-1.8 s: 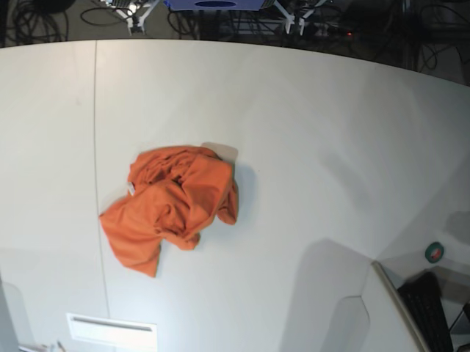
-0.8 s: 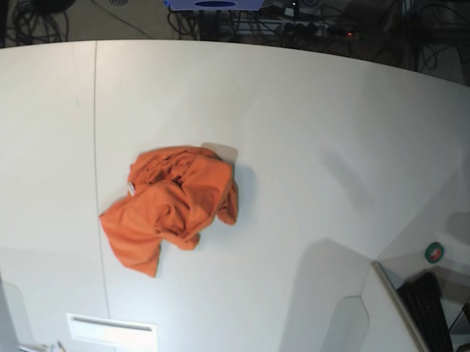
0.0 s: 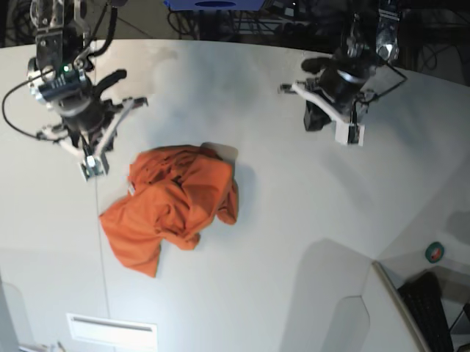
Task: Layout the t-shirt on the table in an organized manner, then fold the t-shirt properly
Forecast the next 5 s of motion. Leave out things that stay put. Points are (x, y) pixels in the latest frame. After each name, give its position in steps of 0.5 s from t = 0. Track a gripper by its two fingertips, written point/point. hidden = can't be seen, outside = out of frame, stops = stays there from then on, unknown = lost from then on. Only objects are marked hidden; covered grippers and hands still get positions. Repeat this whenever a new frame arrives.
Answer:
orange t-shirt: (170, 204) (170, 204) (170, 204) (160, 195) (150, 186) (142, 178) (140, 176) (138, 175) (139, 191) (132, 252) (101, 282)
robot's left gripper: (307, 129)/(307, 129) (351, 154)/(342, 156) (382, 141)/(370, 146) (387, 145)/(365, 154) (308, 175)/(282, 178) (199, 193)/(194, 193) (217, 186)/(181, 189) (200, 179)/(176, 187) (190, 206)/(189, 207) (202, 338)/(202, 339) (205, 335)/(205, 336)
robot's right gripper: (112, 154)/(110, 154) (166, 226)/(133, 247) (191, 228)/(172, 241) (161, 219)/(160, 220) (92, 155)/(91, 156) (83, 123)/(82, 124) (75, 126)/(73, 127) (75, 126)/(74, 126) (73, 155)/(71, 156) (41, 294)/(39, 295) (25, 293)/(23, 293)

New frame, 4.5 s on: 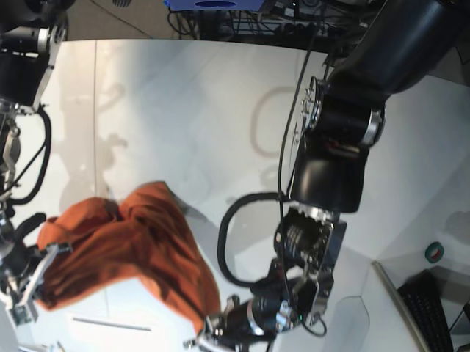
orange t-shirt: (132, 252) (101, 282) (141, 232) (173, 192) (173, 189) stops
robot's left gripper: (202, 338)/(202, 339) (205, 335)/(205, 336) (260, 171)/(259, 171) (288, 137)/(258, 148) (342, 166)/(313, 183) (351, 157)/(325, 175) (273, 178)/(257, 184) (267, 159)/(237, 173) (254, 161)/(223, 174) (253, 152)/(218, 152) (273, 164)/(238, 167)
robot's right gripper: (41, 294)/(39, 295) (25, 293)/(23, 293) (99, 136)/(98, 137) (101, 109)/(83, 114) (73, 160)/(52, 161) (73, 158)/(65, 158) (63, 154)/(62, 154) stops

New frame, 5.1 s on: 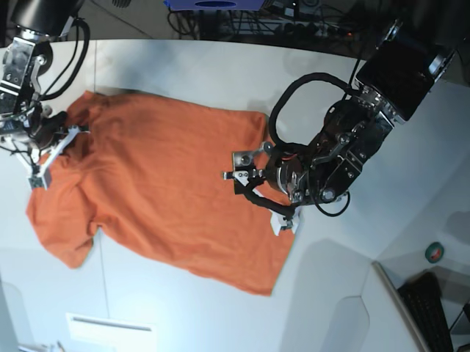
orange t-shirt: (172, 188) (172, 188) (172, 188) (172, 188) (172, 188) (172, 188) (162, 203) (155, 256) (139, 325) (163, 245) (169, 199)
robot's left gripper: (274, 167)/(240, 169) (281, 168)/(248, 170) (282, 167)/(248, 169) (273, 164)/(239, 161) (271, 160)/(238, 154) (257, 157)/(256, 157) (281, 227)/(280, 228) (304, 338)/(304, 339) outside (312, 214)/(311, 215) (316, 145)/(316, 145)
robot's right gripper: (61, 154)/(61, 154) (61, 154)/(61, 154) (62, 154)/(61, 154) (62, 154)/(61, 154) (61, 154)/(61, 154) (65, 147)/(64, 147) (46, 164)/(45, 164) (3, 293)/(2, 293) outside (26, 182)/(25, 182) (35, 114)/(34, 113)

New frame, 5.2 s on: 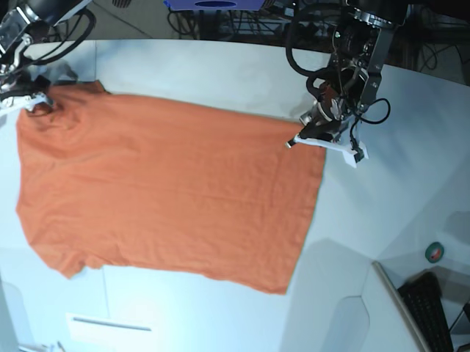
robot's left gripper: (316, 138)/(315, 138) (317, 131)/(317, 132) (332, 118)/(302, 137) (352, 141)/(327, 165) (345, 136)/(319, 156) (342, 120)/(319, 137) (327, 125)/(317, 132) (322, 126)/(321, 127) (322, 126)/(321, 127) (325, 125)/(323, 126) (329, 130)/(327, 131)
robot's right gripper: (36, 104)/(24, 95) (20, 138)/(20, 138) (43, 139)/(43, 138) (42, 162)/(41, 162) (28, 170)/(18, 166) (23, 126)/(7, 111) (40, 107)/(27, 91) (48, 103)/(36, 88) (49, 92)/(49, 91) (53, 83)/(52, 83) (44, 102)/(43, 101)

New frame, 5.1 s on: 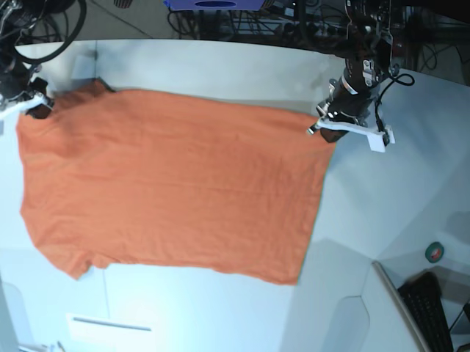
orange t-shirt: (170, 183) (170, 196) (170, 201) (171, 205) (172, 209) stops
robot's left gripper: (329, 137)/(327, 138) (322, 166)/(320, 167) (324, 176)/(322, 177) (330, 185)/(329, 186) (329, 188)/(328, 190) (329, 202)/(328, 204) (326, 196)/(325, 198) (342, 200)/(315, 232) (335, 176)/(319, 191) (317, 190)/(317, 190) (327, 178)/(327, 178)
robot's right gripper: (42, 118)/(41, 117) (50, 166)/(50, 165) (61, 186)/(61, 185) (63, 201)/(62, 201) (63, 203)/(63, 203) (62, 208)/(62, 208) (66, 212)/(66, 211) (42, 216)/(32, 206) (35, 177)/(35, 177) (40, 174)/(40, 173) (40, 177)/(40, 177)

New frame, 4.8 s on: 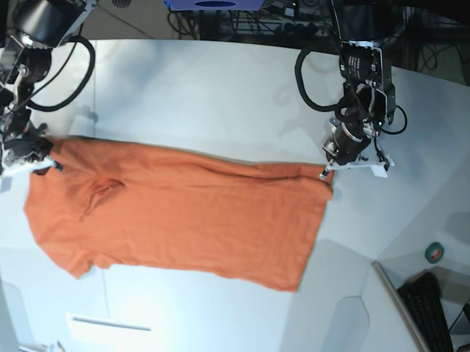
orange t-shirt: (170, 211) (170, 211) (170, 211) (170, 211) (170, 211) (170, 211) (170, 211) (170, 211) (173, 206) (179, 191) (189, 155)
robot's left gripper: (331, 166)/(331, 166) (325, 181)/(325, 182) (316, 191)/(316, 191) (310, 211)/(310, 211) (336, 182)/(336, 182) (343, 140)/(320, 170) (339, 165)/(319, 196) (329, 171)/(323, 180) (333, 170)/(332, 171) (344, 151)/(344, 152) (356, 107)/(355, 108)
robot's right gripper: (40, 174)/(40, 174) (40, 177)/(39, 177) (40, 177)/(39, 177) (40, 177)/(40, 176) (23, 159)/(13, 141) (33, 135)/(28, 116) (41, 142)/(37, 123) (39, 163)/(37, 141) (36, 146)/(36, 145) (30, 138)/(30, 137) (34, 104)/(34, 103)

